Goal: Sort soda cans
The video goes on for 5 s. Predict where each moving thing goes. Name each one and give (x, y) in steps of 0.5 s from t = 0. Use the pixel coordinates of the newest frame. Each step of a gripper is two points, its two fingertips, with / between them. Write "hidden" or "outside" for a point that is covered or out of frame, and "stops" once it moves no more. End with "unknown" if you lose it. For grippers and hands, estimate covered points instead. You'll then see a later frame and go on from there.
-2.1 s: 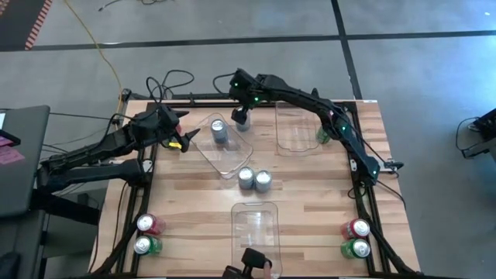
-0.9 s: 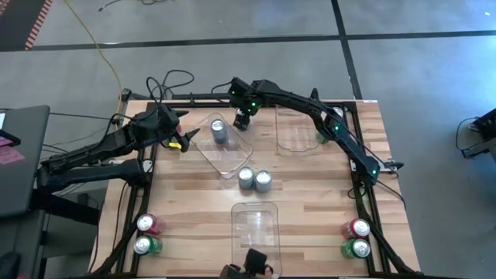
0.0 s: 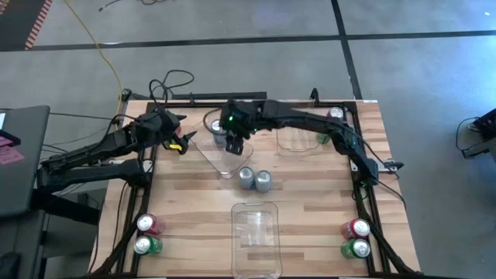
silver soda can: (222, 137) (212, 143) (213, 145) (214, 147) (215, 147) (217, 147) hidden hidden (217, 148) (214, 145) (209, 142)
robot's right gripper: (227, 137)/(231, 124) (213, 145)/(216, 131) (210, 147)/(213, 135) (210, 149)/(212, 134) (208, 149)/(211, 132) (209, 146)/(213, 129) (213, 161)/(214, 145) (220, 162)/(221, 148) (222, 159)/(225, 147) (220, 157)/(221, 151) (216, 152)/(217, 147)

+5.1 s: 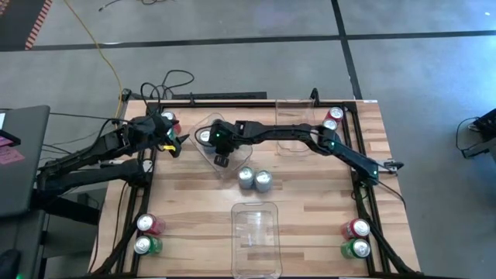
robot's right gripper: (215, 151)/(217, 147) (213, 149)/(214, 144) (222, 148)/(223, 143) (223, 143)/(225, 138) (217, 152)/(218, 148) (212, 146)/(213, 141) (218, 152)/(219, 148) (228, 153)/(229, 148) (247, 147)/(249, 141) (259, 166)/(263, 153) (265, 179)/(270, 158)

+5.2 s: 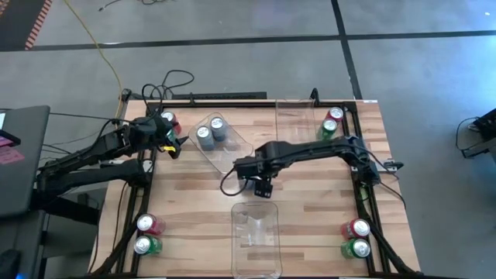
silver soda can: hidden hidden hidden hidden (251, 157) (234, 135) (230, 139) (229, 143) stops
robot's right gripper: (264, 183)/(269, 162) (260, 186)/(263, 166) (266, 184)/(269, 169) (265, 179)/(268, 164) (256, 157)/(261, 142) (237, 135)/(241, 120) (233, 145)/(237, 131) (232, 145)/(235, 132) (232, 147)/(235, 131) (234, 145)/(238, 128) (236, 143)/(242, 124)

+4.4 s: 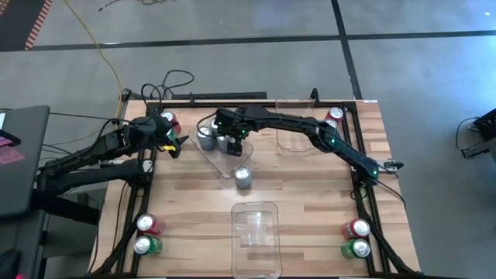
silver soda can: (243, 177) (243, 177) (243, 177) (243, 177) hidden hidden hidden hidden (237, 189) (234, 194) (233, 194)
robot's left gripper: (179, 123)/(188, 136) (178, 123)/(188, 136) (178, 125)/(188, 137) (179, 126)/(188, 138) (179, 126)/(188, 138) (179, 126)/(188, 138) (179, 126)/(188, 138) (179, 126)/(188, 138) (179, 126)/(188, 138) (187, 135)/(193, 149) (195, 147)/(198, 164)
robot's right gripper: (232, 146)/(235, 129) (236, 140)/(242, 122) (241, 165)/(246, 144) (249, 179)/(254, 158) (241, 187)/(249, 167) (239, 175)/(249, 159) (236, 180)/(245, 163) (237, 171)/(246, 154) (242, 174)/(249, 155) (248, 193)/(242, 174) (244, 195)/(236, 179)

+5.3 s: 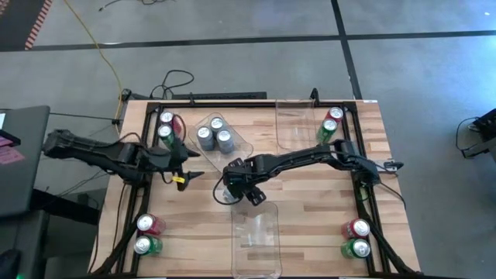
silver soda can: (233, 193) (235, 197) (234, 199) (232, 198) (232, 198) (231, 198) (231, 196) (235, 189) (264, 176) (277, 181) (280, 187)
robot's left gripper: (202, 156)/(205, 172) (212, 172)/(216, 188) (211, 176)/(215, 193) (210, 175)/(215, 192) (210, 176)/(215, 192) (210, 176)/(215, 192) (210, 176)/(215, 192) (210, 173)/(215, 190) stops
robot's right gripper: (247, 194)/(237, 180) (252, 200)/(242, 186) (248, 199)/(239, 186) (248, 199)/(240, 186) (251, 201)/(241, 184) (247, 199)/(239, 185) (245, 195)/(239, 184) (241, 190)/(235, 177) (238, 174)/(235, 165) (276, 175)/(273, 166) (292, 185)/(288, 171)

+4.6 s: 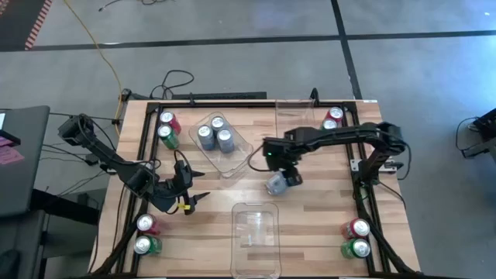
silver soda can: (279, 183) (280, 188) (278, 193) (275, 194) (266, 183) (248, 166) (240, 167) (236, 168) (229, 164) (212, 150) (212, 150)
robot's left gripper: (205, 175)/(210, 192) (206, 171)/(211, 189) (207, 170)/(211, 188) (207, 170)/(211, 188) (206, 165)/(212, 182) (226, 163)/(231, 183) (235, 157)/(239, 177) (236, 156)/(240, 174) (225, 148)/(230, 165) (209, 139)/(219, 152) (204, 138)/(215, 148)
robot's right gripper: (284, 176)/(281, 166) (292, 185)/(287, 171) (292, 197)/(285, 182) (286, 203)/(279, 186) (278, 189)/(275, 174) (245, 176)/(244, 158) (235, 182)/(233, 164) (233, 184)/(231, 165) (235, 181)/(234, 161) stops

